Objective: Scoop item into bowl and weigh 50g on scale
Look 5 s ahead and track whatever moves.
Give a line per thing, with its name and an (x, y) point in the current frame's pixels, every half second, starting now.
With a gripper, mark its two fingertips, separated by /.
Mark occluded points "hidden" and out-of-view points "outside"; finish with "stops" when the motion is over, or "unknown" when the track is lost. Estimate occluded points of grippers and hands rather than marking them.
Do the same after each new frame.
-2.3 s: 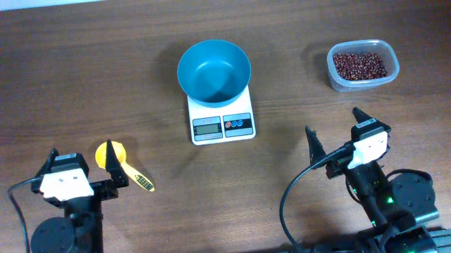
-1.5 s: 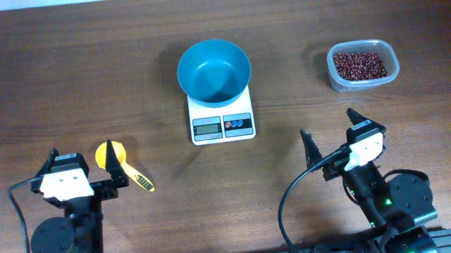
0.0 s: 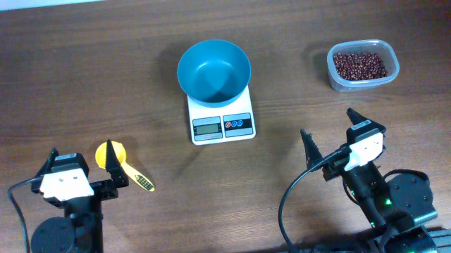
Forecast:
left gripper: (54, 148)/(109, 140) (54, 148)/(109, 140) (54, 148)/(109, 140) (54, 148)/(109, 140) (56, 147)/(111, 140) (80, 141)/(133, 144) (104, 139)/(153, 150) (118, 152)/(164, 169) (137, 174)/(178, 195) (150, 188)/(186, 210) (154, 197)/(189, 217)

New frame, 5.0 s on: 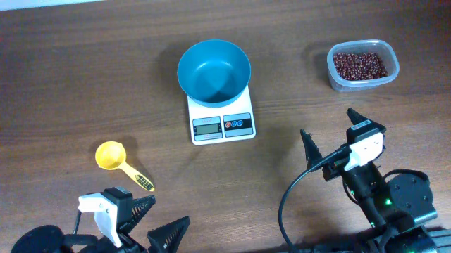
left gripper: (154, 197)/(189, 217) (155, 198)/(189, 218) (155, 200)/(189, 219) (140, 188)/(172, 203) (102, 154)/(129, 162) (64, 121)/(86, 121) (67, 108)/(87, 108) (78, 102)/(97, 102) (78, 101)/(97, 101) (78, 101)/(97, 101) (84, 96)/(103, 96)

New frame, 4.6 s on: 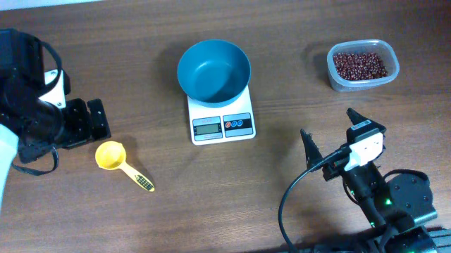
yellow measuring scoop: (121, 164) (121, 164) (121, 164) (121, 164) (121, 164) (121, 164) (124, 162) (122, 178) (127, 183) (143, 174) (164, 168)
left gripper: (78, 101)/(97, 101) (86, 96)/(105, 95) (98, 101)/(106, 110) (116, 137)/(72, 187) (113, 145)/(78, 186) (118, 151)/(94, 177) (118, 148)/(108, 162) (105, 169)/(103, 185) (105, 179)/(109, 197) (125, 173)/(130, 190) (149, 169)/(154, 184)
right gripper: (302, 129)/(349, 108) (302, 129)/(349, 108) (302, 129)/(349, 108) (302, 129)/(349, 108) (302, 129)/(349, 108) (302, 129)/(349, 108) (302, 129)/(349, 108) (301, 129)/(348, 108) (295, 143)/(334, 124) (282, 177)/(297, 165) (271, 198)/(270, 190)

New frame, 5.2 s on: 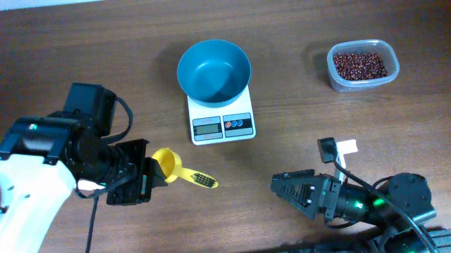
yellow measuring scoop: (178, 169) (179, 169) (190, 173) (197, 174) (195, 179) (195, 179) (201, 181) (222, 186) (242, 190) (260, 181) (266, 180)
left gripper: (161, 171)/(167, 184) (164, 170)/(169, 183) (173, 172)/(179, 187) (179, 172)/(183, 188) (175, 176)/(180, 192) (175, 177)/(180, 192) (176, 176)/(180, 196) (178, 173)/(178, 207) (180, 170)/(177, 218) (180, 169)/(176, 223) (176, 166)/(169, 222)
right gripper: (271, 187)/(273, 178) (265, 177)/(259, 167) (225, 185)/(227, 182) (198, 186)/(197, 183) (201, 182)/(200, 179) (200, 184)/(199, 180) (207, 186)/(207, 182) (228, 191)/(228, 188) (249, 196)/(249, 193) (270, 190)/(270, 186) (277, 190)/(278, 186)

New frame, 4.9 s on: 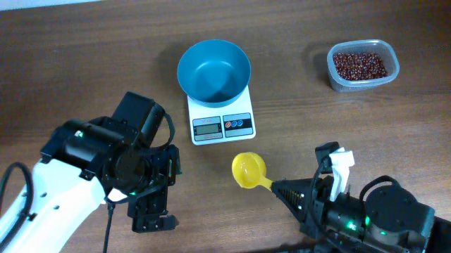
yellow measuring scoop: (261, 179) (299, 193) (304, 181) (306, 179) (306, 179) (305, 179) (304, 183) (306, 187) (308, 190) (309, 184) (311, 182)
left gripper: (180, 169)/(176, 223) (147, 151)/(125, 219) (70, 167)/(91, 197) (69, 169)/(95, 202) (69, 170)/(95, 205) (66, 171)/(92, 206) (89, 162)/(107, 181) (111, 164)/(117, 169) (148, 157)/(152, 162) (210, 141)/(214, 144) (233, 132)/(238, 134)
right gripper: (272, 188)/(273, 184) (311, 203)/(311, 200) (314, 193)/(316, 188) (316, 190)/(317, 186) (315, 190)/(317, 186) (315, 190)/(316, 186) (314, 194)/(316, 190) (315, 197)/(317, 193) (317, 200)/(319, 196) (318, 195)/(320, 191) (320, 193)/(321, 188)

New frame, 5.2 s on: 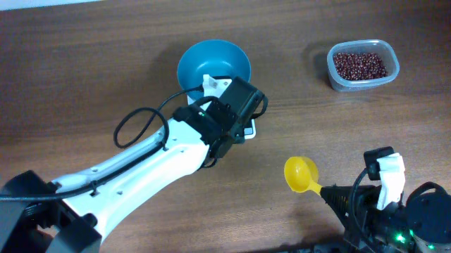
yellow measuring scoop: (312, 183) (313, 183) (315, 180) (315, 180) (315, 180) (316, 179) (315, 180) (317, 180) (304, 170) (321, 140) (347, 105)
left gripper: (233, 130)/(237, 132) (231, 128)/(235, 130) (229, 126)/(233, 128) (230, 129)/(234, 131) (214, 151)/(214, 165) (185, 183)/(178, 215) (197, 186)/(176, 226) (184, 181)/(158, 219) (183, 177)/(157, 214) stops
right gripper: (321, 193)/(322, 188) (321, 193)/(322, 188) (322, 191)/(324, 187) (323, 190)/(324, 186) (323, 190)/(324, 186) (323, 190)/(324, 186) (322, 190)/(323, 186) (320, 191)/(322, 187) (311, 182)/(313, 177) (327, 153)/(330, 149) (348, 120)/(353, 118)

